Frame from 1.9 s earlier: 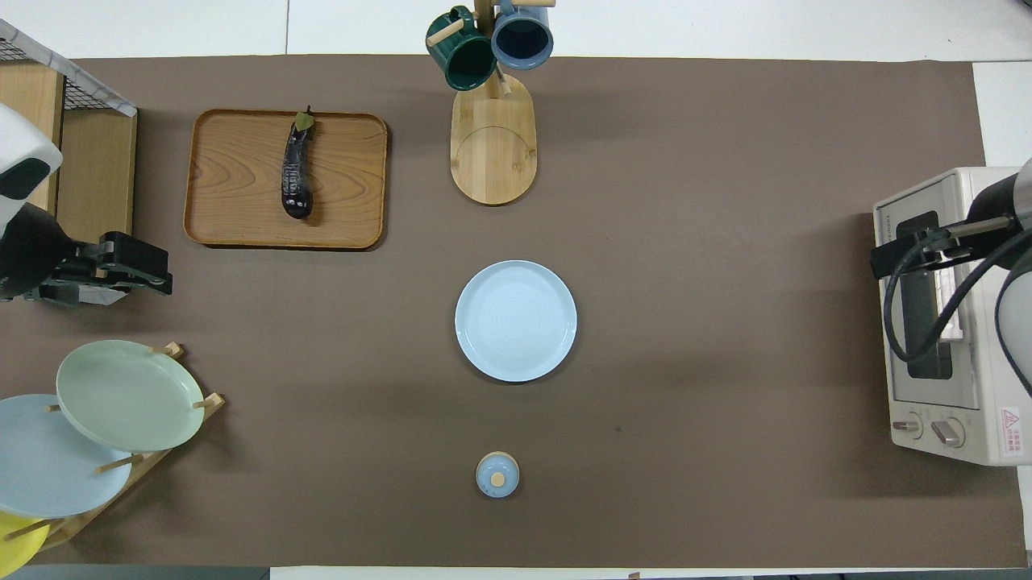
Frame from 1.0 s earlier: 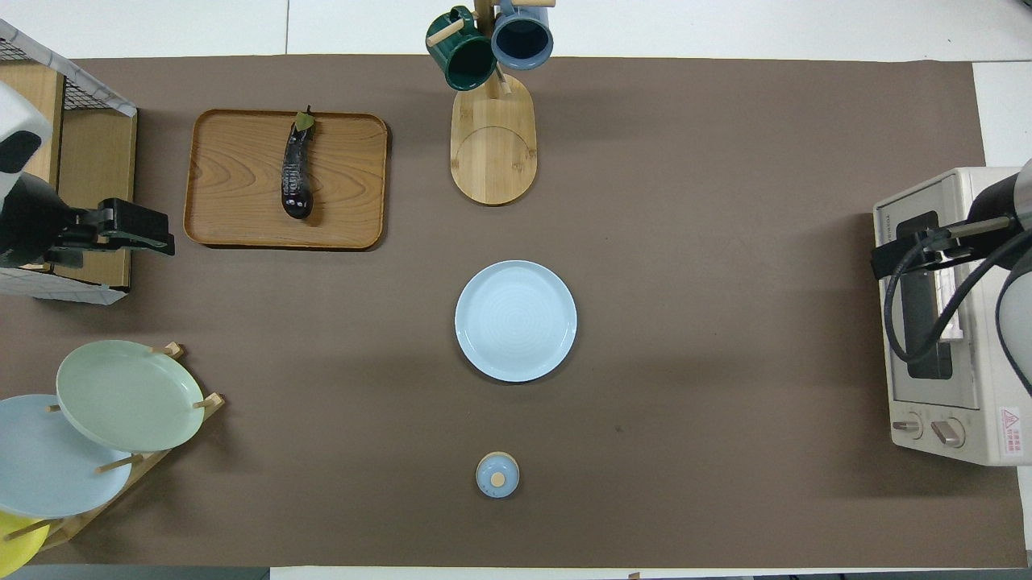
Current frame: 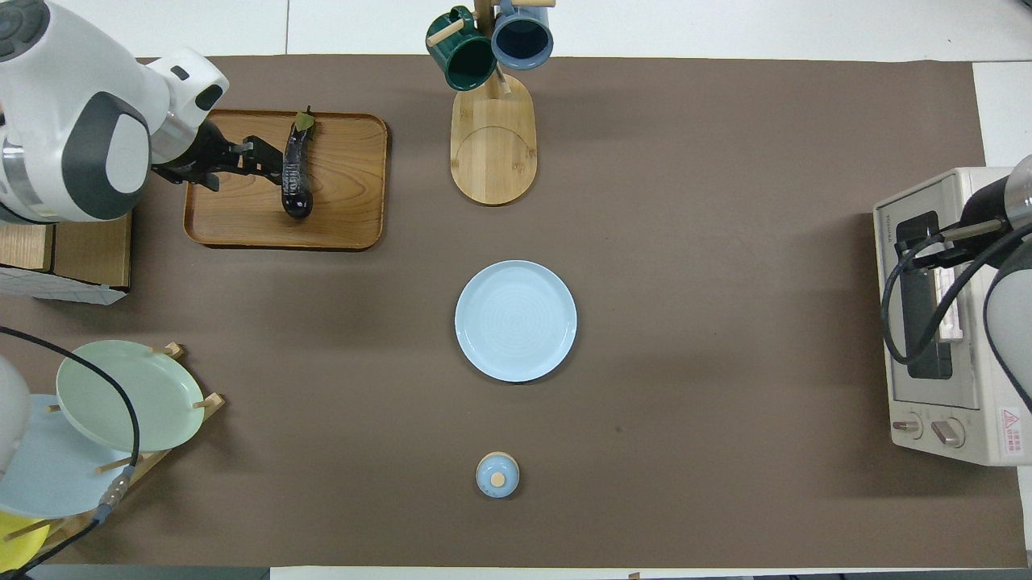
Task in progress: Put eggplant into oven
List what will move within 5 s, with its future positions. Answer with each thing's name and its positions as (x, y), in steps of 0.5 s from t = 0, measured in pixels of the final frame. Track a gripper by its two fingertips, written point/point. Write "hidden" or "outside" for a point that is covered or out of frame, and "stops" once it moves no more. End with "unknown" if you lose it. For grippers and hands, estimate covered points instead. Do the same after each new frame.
dark purple eggplant: (297, 166) (297, 166) (297, 166) (297, 166) (298, 169) (281, 172) (369, 226) (462, 282) (508, 313) stops
toaster oven door: (926, 295) (926, 295) (926, 295) (926, 295) (926, 295) (926, 295) (925, 295) (903, 295) (868, 297) (845, 300) (840, 301)
robot's left gripper: (279, 173)/(221, 179) (309, 175)/(254, 177) (317, 184)/(267, 185) (307, 185)/(276, 186) (303, 186)/(280, 187) (284, 190)/(258, 192) (406, 255)/(377, 261) (497, 316)/(471, 321) (515, 325)/(491, 330) (524, 317)/(473, 328) (428, 257)/(365, 271)
robot's right gripper: (913, 263)/(912, 263) (919, 263)/(918, 263) (936, 283)/(935, 283) (936, 291)/(936, 291) (947, 295)/(946, 296) (942, 294)/(941, 294) (941, 294)/(940, 295) (896, 295)/(896, 295) (820, 289)/(819, 289) (787, 283)/(787, 283) (780, 289)/(779, 289)

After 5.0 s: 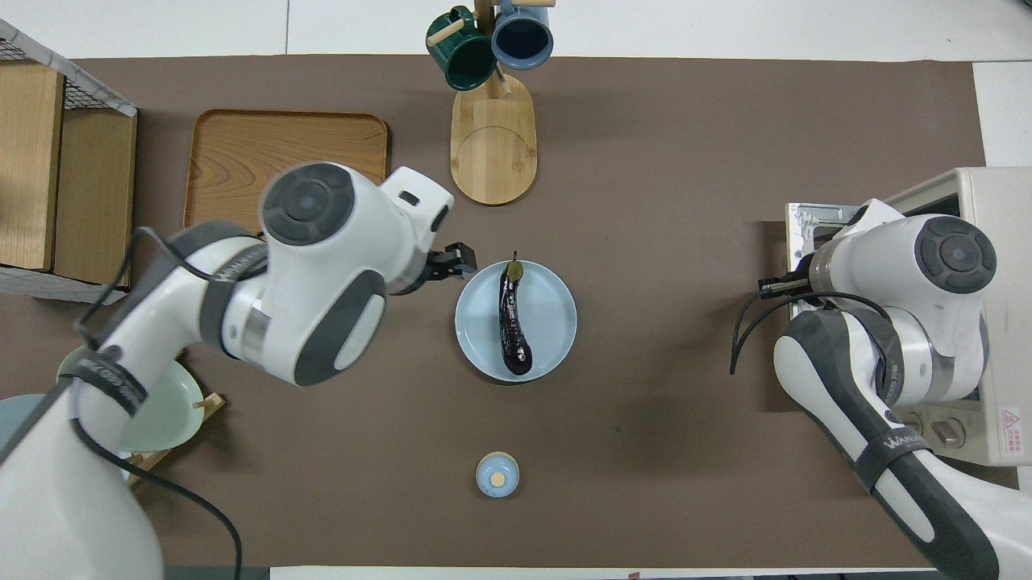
dark purple eggplant: (513, 319) (513, 319) (513, 319) (513, 319) (513, 319) (514, 320) (518, 322) (521, 325) (579, 309) (684, 255) hidden
light blue plate: (516, 321) (516, 321) (516, 321) (516, 321) (516, 321) (518, 322) (524, 325) (529, 328) (583, 314) (709, 266) hidden
robot's left gripper: (422, 254)/(359, 268) (261, 209)/(191, 224) (220, 259)/(139, 272) (211, 282)/(125, 292) (204, 278)/(120, 286) (199, 270)/(114, 278) (182, 265)/(97, 273) (178, 265)/(93, 272) (181, 275)/(96, 282) stops
robot's right gripper: (779, 290)/(779, 290) (752, 300)/(751, 300) (645, 291)/(617, 293) (475, 322)/(446, 324) (448, 341)/(425, 344) (471, 319)/(444, 324) (472, 332)/(450, 337) (467, 341)/(466, 342) (511, 330)/(509, 330) (663, 275)/(661, 275) (815, 290)/(813, 290)

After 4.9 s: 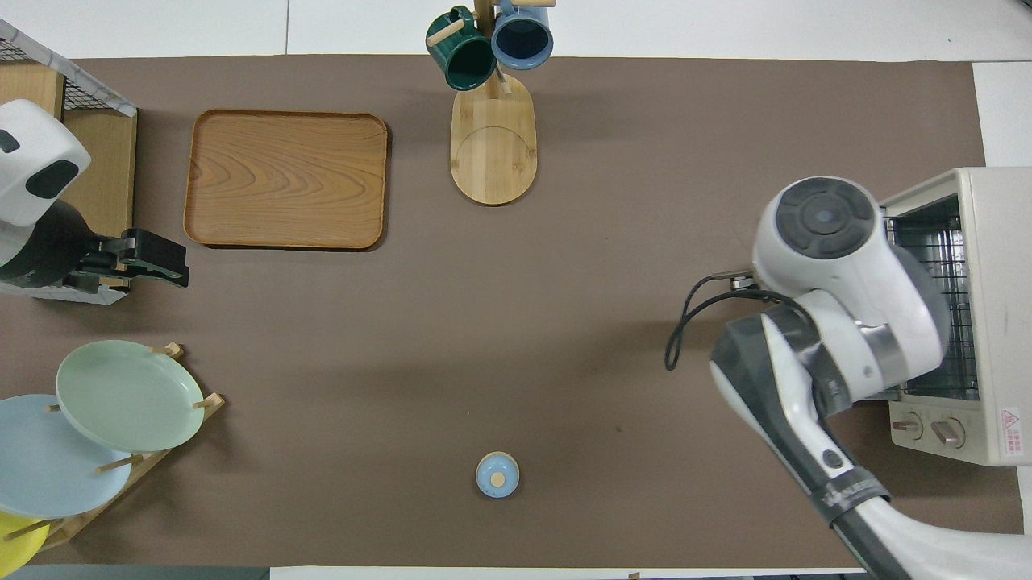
toaster oven door: (835, 303) (835, 303) (835, 303) (835, 303) (835, 303) (835, 303) (835, 303) (835, 303) (835, 303) (846, 299) (877, 296)
robot's right gripper: (777, 291)/(775, 292) (853, 294)/(851, 294) (857, 302)/(855, 302) (867, 299)/(845, 302) (805, 272)/(804, 272) (758, 280)/(757, 280) (755, 293)/(754, 293) (768, 290)/(767, 291) (774, 290)/(773, 290) (793, 279)/(792, 279) (868, 268)/(867, 268)

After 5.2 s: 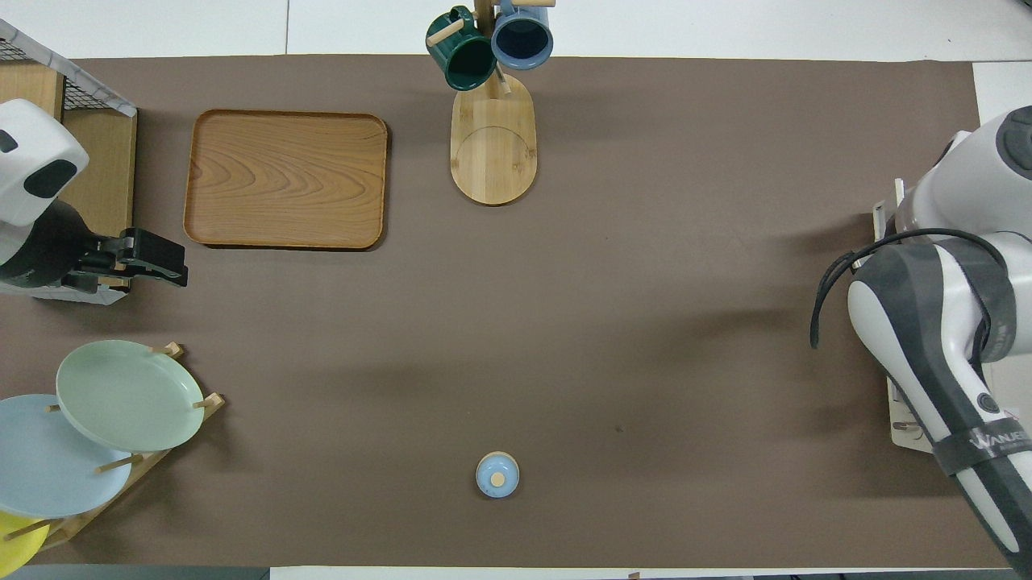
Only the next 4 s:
toaster oven door: (895, 295) (918, 295) stops
robot's right gripper: (886, 267)/(885, 267) (929, 278)/(928, 278) (949, 284)/(948, 284) (942, 273)/(914, 277) (976, 264)/(896, 276) (956, 260)/(874, 275) (963, 259)/(878, 273) (961, 260)/(875, 270) (975, 248)/(887, 256)

